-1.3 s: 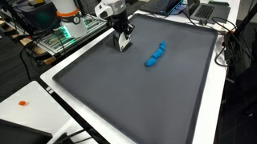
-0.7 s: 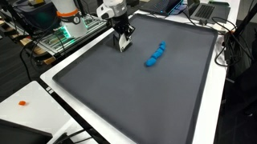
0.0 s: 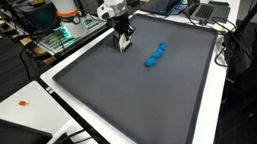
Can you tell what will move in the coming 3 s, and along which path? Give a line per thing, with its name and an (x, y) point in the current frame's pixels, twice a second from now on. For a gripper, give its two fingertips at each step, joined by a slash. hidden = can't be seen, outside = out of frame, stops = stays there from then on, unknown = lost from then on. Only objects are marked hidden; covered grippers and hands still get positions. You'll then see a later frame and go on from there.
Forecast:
gripper: (127, 40)/(128, 40) (127, 40)/(128, 40) (121, 39)/(131, 41) (118, 30)/(133, 33) (118, 21)/(136, 22) (128, 13)/(148, 10) (141, 13)/(157, 8)

